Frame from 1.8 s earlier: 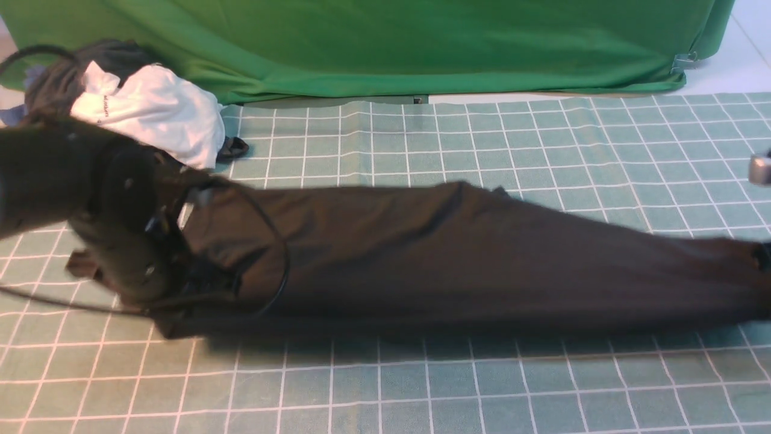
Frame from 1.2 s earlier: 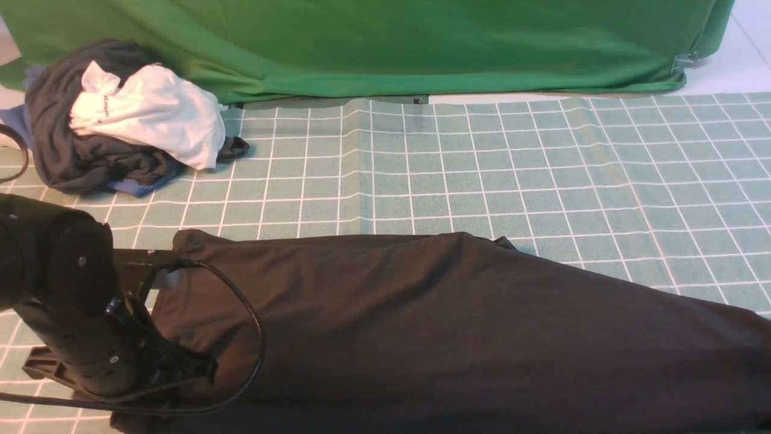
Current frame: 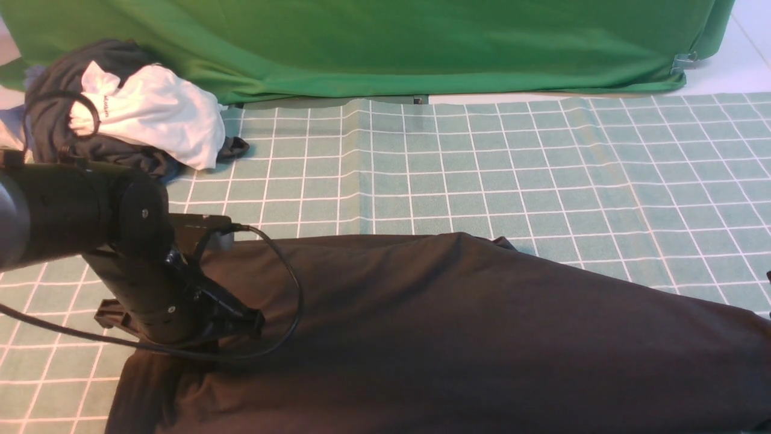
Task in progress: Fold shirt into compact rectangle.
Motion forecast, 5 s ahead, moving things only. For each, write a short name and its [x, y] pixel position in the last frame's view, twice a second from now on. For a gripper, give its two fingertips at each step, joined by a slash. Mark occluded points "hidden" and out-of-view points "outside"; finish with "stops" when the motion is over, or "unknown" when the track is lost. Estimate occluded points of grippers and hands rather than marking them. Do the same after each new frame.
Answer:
dark shirt: [416, 341] [411, 341] [411, 341] [447, 336] [484, 331] [460, 334] [421, 338] [398, 340] stops
robot's left gripper: [209, 361]/[209, 361] [180, 321]/[181, 321] [130, 281]/[132, 281] [112, 290]/[114, 290] [109, 307]/[110, 307] [132, 298]/[134, 298] [137, 297]/[138, 298] [135, 310]/[136, 310] [190, 278]/[191, 278] [307, 344]/[308, 345] [260, 416]/[261, 416]
robot's right gripper: outside outside [748, 382]/outside outside outside [551, 210]/[556, 211] [304, 316]/[311, 314] [218, 338]/[268, 325] [478, 219]/[478, 219] [534, 327]/[534, 327] [540, 406]/[540, 406]

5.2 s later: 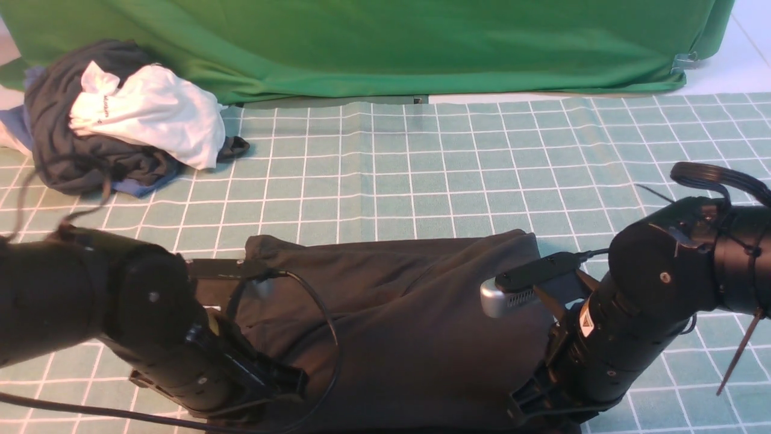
dark shirt: [398, 340] [396, 340] [395, 340] [394, 340] [394, 340] [394, 340] [443, 301] [450, 297] stops
robot's left gripper: [255, 412]/[256, 412] [266, 289]/[267, 289] [260, 379]/[261, 379] [234, 370]/[236, 370] [179, 357]/[181, 357] [168, 365]/[170, 365] [167, 367]/[168, 367] [168, 353]/[170, 353] [160, 357]/[162, 357] [185, 301]/[186, 301] [135, 290]/[136, 291]
robot's right gripper: [544, 411]/[545, 411] [536, 362]/[537, 362] [554, 422]/[556, 421] [567, 367]/[570, 365] [554, 209]/[596, 206] [498, 258]/[530, 258] [541, 200]/[547, 201] [573, 169]/[589, 170] outside outside outside

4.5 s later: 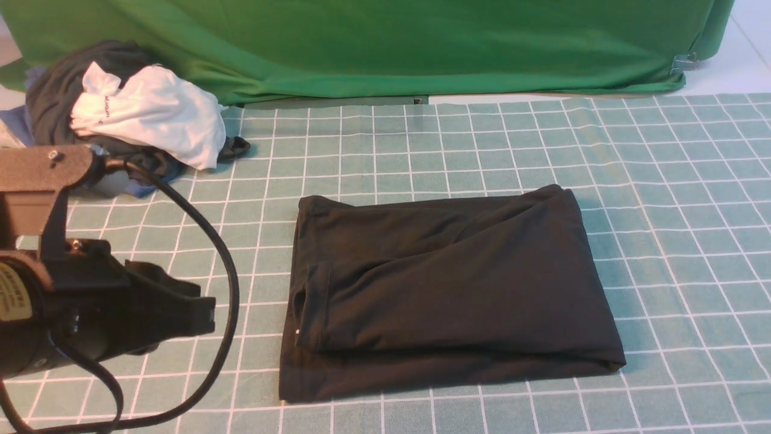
robot's left gripper: [185, 301]/[186, 301] [135, 290]/[136, 291] [77, 310]/[78, 311] [43, 248]/[45, 249] [30, 349]/[32, 349] [41, 364]/[43, 364] stops

